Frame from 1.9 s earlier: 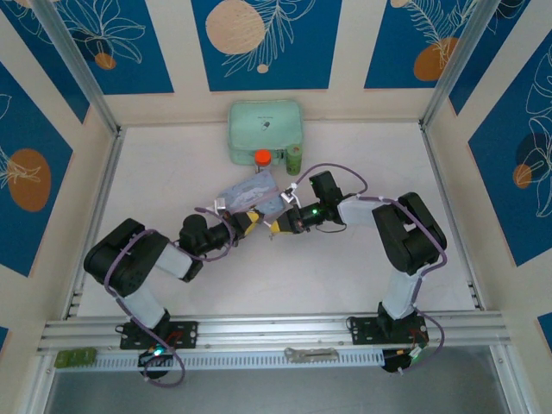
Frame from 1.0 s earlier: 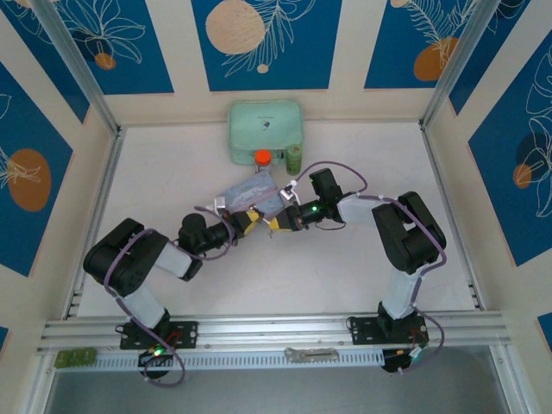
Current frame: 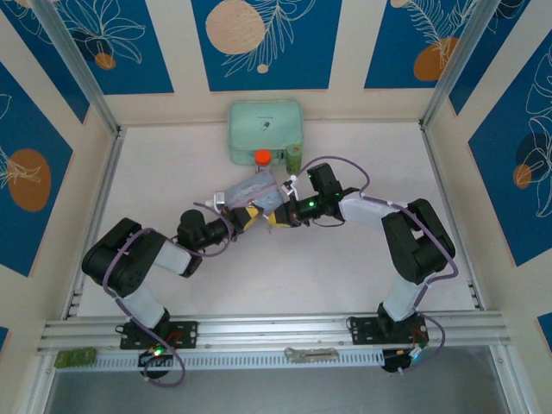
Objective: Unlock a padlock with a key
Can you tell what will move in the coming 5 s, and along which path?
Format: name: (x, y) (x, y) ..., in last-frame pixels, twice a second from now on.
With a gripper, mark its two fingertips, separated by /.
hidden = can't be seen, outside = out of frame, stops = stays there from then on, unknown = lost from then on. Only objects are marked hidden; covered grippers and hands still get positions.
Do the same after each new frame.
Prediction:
silver keys on a ring: (268, 223) (268, 219) (271, 204) (274, 212) (276, 222) (273, 221) (275, 219) (273, 217) (271, 214) (269, 212) (269, 218)
right gripper: (268, 218)/(269, 222) (267, 215)/(268, 218) (269, 199)/(270, 203) (273, 208)/(274, 211) (276, 218)/(277, 221) (273, 216)/(274, 219) (275, 215)/(275, 217) (272, 213)/(273, 216) (269, 210)/(270, 214) (267, 208)/(268, 212) (268, 213)/(269, 216)

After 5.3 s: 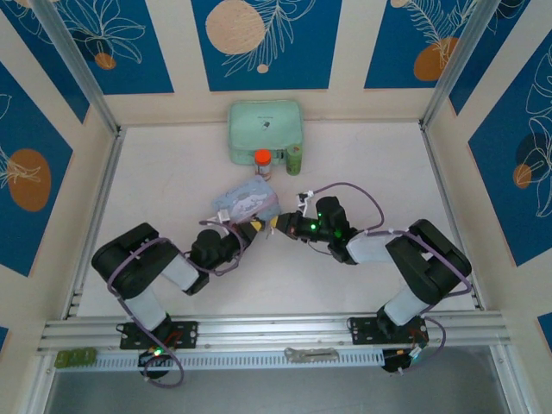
small black padlock: (260, 224) (249, 235) (250, 235) (250, 236) (250, 236) hidden hidden hidden (250, 236) stops
silver keys on a ring: (271, 229) (275, 238) (277, 233) (279, 229) (278, 215) (276, 211) (275, 211) (277, 204) (282, 205) (287, 217) (287, 221)
left gripper: (260, 223)/(260, 227) (250, 235)/(248, 238) (249, 223)/(248, 229) (248, 212)/(247, 220) (260, 216)/(258, 224) (276, 213)/(274, 219) (275, 212)/(274, 217) (274, 207)/(273, 210) (277, 207)/(277, 210) (281, 216)/(281, 218) (281, 217)/(281, 219)
right gripper: (271, 222)/(272, 225) (272, 232)/(273, 235) (275, 228)/(276, 230) (278, 223)/(279, 226) (278, 210)/(279, 212) (275, 207)/(276, 210) (275, 207)/(276, 210) (290, 201)/(291, 205) (300, 198)/(301, 203) (291, 206)/(292, 210) (288, 213)/(288, 216)

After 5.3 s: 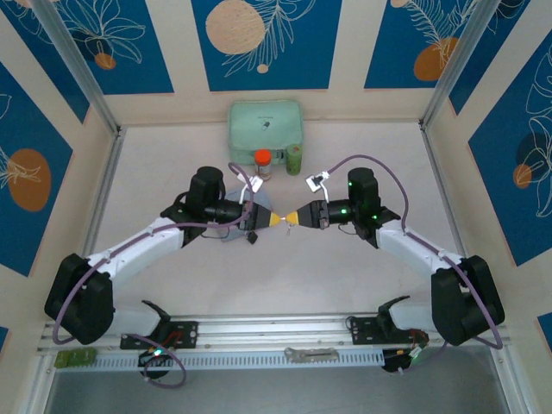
small black padlock: (250, 236) (250, 236) (250, 236) hidden hidden (260, 232) (261, 231) (262, 230) (261, 230) stops
silver keys on a ring: (287, 223) (288, 225) (289, 227) (289, 227) (290, 229) (287, 237) (280, 237) (275, 235) stops
left gripper: (280, 218)/(280, 220) (270, 224)/(269, 228) (259, 230)/(257, 236) (257, 232)/(254, 238) (260, 231)/(257, 236) (262, 230)/(260, 233) (263, 228)/(261, 232) (263, 227)/(261, 231) (262, 226)/(261, 231) stops
right gripper: (285, 217)/(285, 220) (287, 220)/(287, 222) (289, 222)/(289, 225) (290, 222)/(290, 225) (291, 224)/(291, 226) (287, 232)/(287, 235) (280, 233)/(280, 235) (276, 231)/(276, 234) (275, 231)/(275, 234) stops

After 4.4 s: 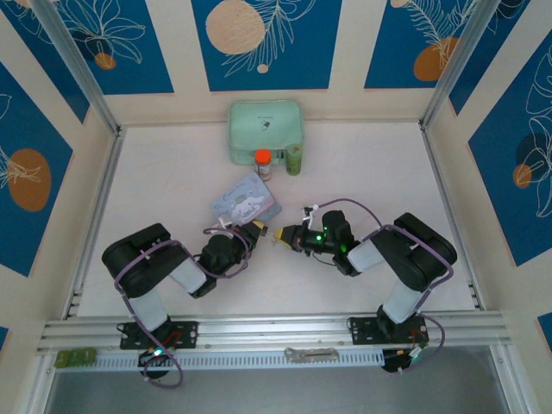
light blue tin box: (247, 201) (246, 200) (245, 198) (249, 195) (252, 192) (252, 191) (246, 191) (241, 195) (236, 204) (231, 214) (230, 216)
small black padlock: (262, 229) (260, 227) (258, 223) (258, 219) (258, 215) (257, 214) (253, 217) (249, 222) (245, 231) (241, 239) (240, 241)
silver keys on a ring: (273, 237) (272, 236) (269, 232) (268, 228) (267, 224) (264, 223) (259, 226) (255, 232) (252, 241) (250, 249) (248, 251)
left gripper: (263, 225)/(261, 229) (261, 224)/(260, 228) (259, 220)/(257, 224) (259, 216)/(257, 220) (259, 211)/(258, 216) (258, 210)/(257, 215) (255, 213)/(253, 218) (251, 218)/(249, 223) (247, 226)/(245, 231) (243, 235)/(241, 239) (242, 237)/(239, 241)
right gripper: (274, 233)/(274, 235) (272, 232)/(272, 234) (268, 228)/(269, 231) (267, 224)/(267, 227) (265, 220)/(266, 224) (263, 218)/(263, 223) (259, 219)/(259, 225) (257, 221)/(258, 228) (257, 224)/(259, 231) (258, 227)/(260, 234) (253, 234)/(256, 240)

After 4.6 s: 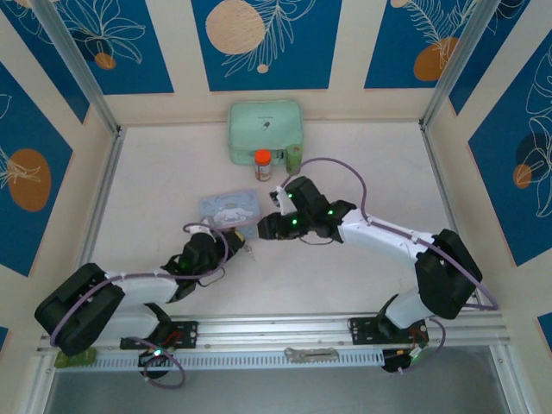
right gripper: (258, 228)/(260, 235) (252, 236)/(255, 242) (247, 244)/(250, 249) (244, 247)/(247, 251) (246, 244)/(247, 248) (245, 244)/(247, 249) (245, 245)/(247, 249) (244, 245)/(246, 249) (243, 246)/(246, 250) (242, 246)/(245, 250) (244, 242)/(246, 245)

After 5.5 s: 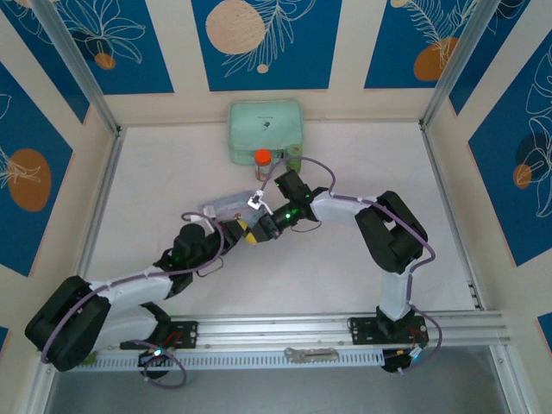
light blue tin box: (233, 216) (242, 213) (240, 220) (240, 221) (239, 220) (238, 219) (239, 216) (241, 211) (241, 208) (240, 206) (241, 204)
small black padlock: (244, 230) (250, 238) (246, 252) (247, 254) hidden hidden hidden hidden hidden hidden hidden
silver keys on a ring: (252, 241) (256, 246) (255, 264) (255, 263) (254, 262) (254, 262) (254, 259) (259, 252) (262, 247) (261, 244) (261, 241)
left gripper: (246, 224)/(244, 229) (252, 233)/(249, 238) (248, 247)/(245, 252) (244, 238)/(241, 247) (227, 226)/(224, 235) (207, 215)/(204, 222) (202, 211)/(199, 219) (210, 205)/(208, 212) (218, 202)/(215, 210) stops
right gripper: (246, 237)/(248, 241) (252, 240)/(254, 243) (260, 228)/(263, 234) (257, 233)/(260, 240) (249, 244)/(255, 249) (240, 255)/(250, 259) (242, 253)/(250, 257) (249, 246)/(255, 249) (253, 242)/(258, 244) (253, 239)/(258, 240) (254, 235)/(259, 237)

